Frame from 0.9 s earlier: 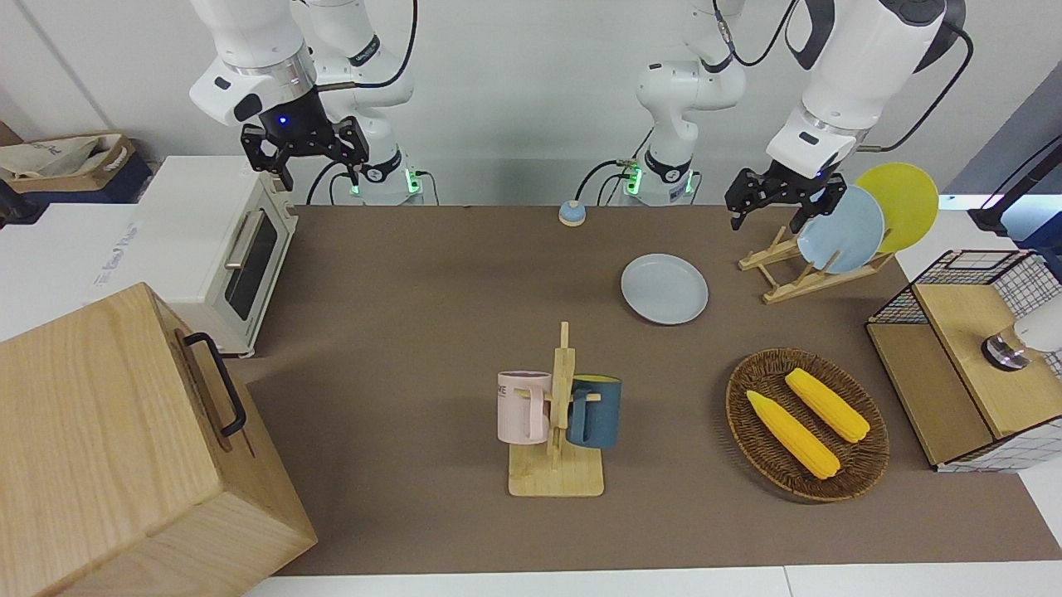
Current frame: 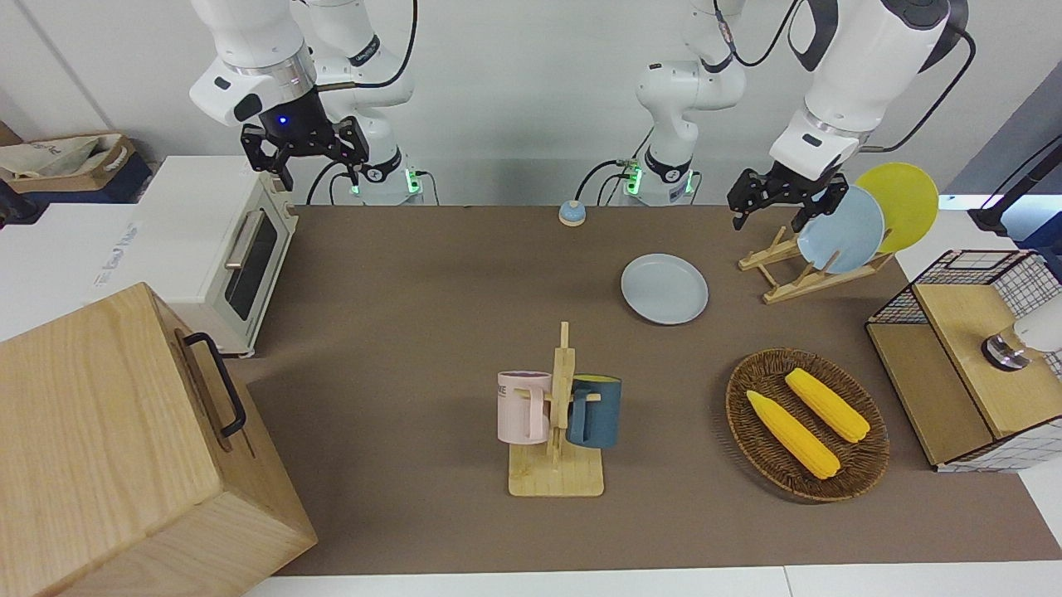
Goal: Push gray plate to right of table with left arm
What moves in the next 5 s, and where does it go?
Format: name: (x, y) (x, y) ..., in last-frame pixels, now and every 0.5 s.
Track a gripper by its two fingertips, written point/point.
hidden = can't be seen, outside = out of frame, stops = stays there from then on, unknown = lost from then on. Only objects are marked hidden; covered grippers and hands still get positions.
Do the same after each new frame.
gray plate: (664, 289) (664, 289) (664, 289) (664, 289) (664, 289) (664, 289) (663, 289) (662, 289) (661, 289) (624, 291) (564, 294)
right gripper: (737, 229)/(793, 232) (738, 229)/(793, 231) (730, 238)/(782, 239) (710, 254)/(757, 254) (697, 267)/(740, 267) (690, 279)/(731, 279) (690, 286)/(720, 286) (695, 289)/(706, 289) (696, 291)/(701, 291) (660, 293)/(665, 293) (602, 294)/(607, 294)

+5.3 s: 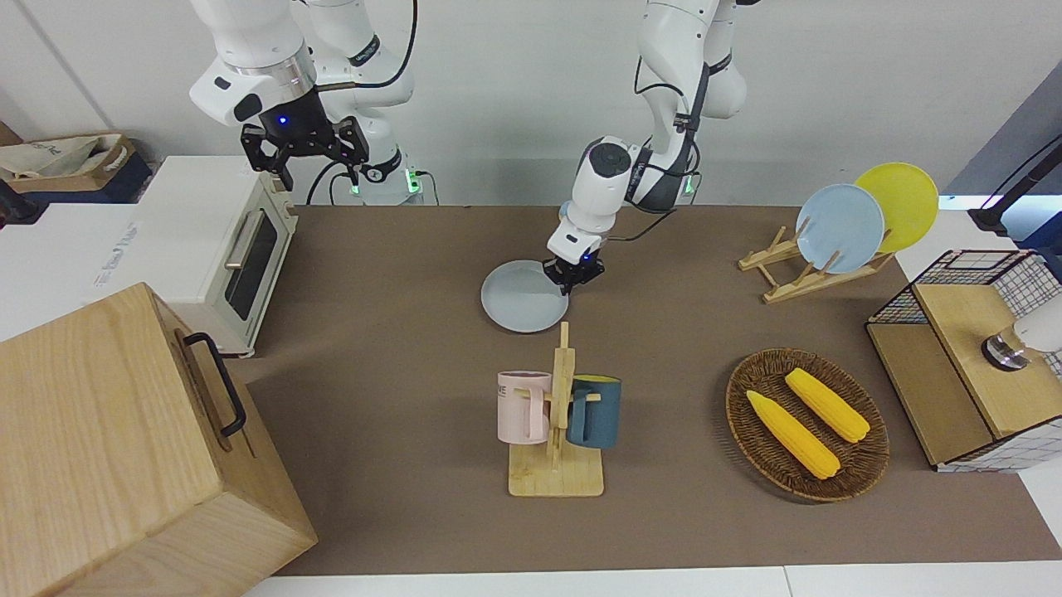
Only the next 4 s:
gray plate: (524, 297) (501, 297) (458, 292) (449, 290) stops
right gripper: (563, 295)/(568, 295) (538, 295)/(543, 295) (496, 289)/(501, 289) (485, 289)/(490, 289) (481, 287)/(509, 282) (500, 284)/(541, 280) (551, 276)/(596, 273) (605, 267)/(653, 266) (659, 259)/(710, 259)

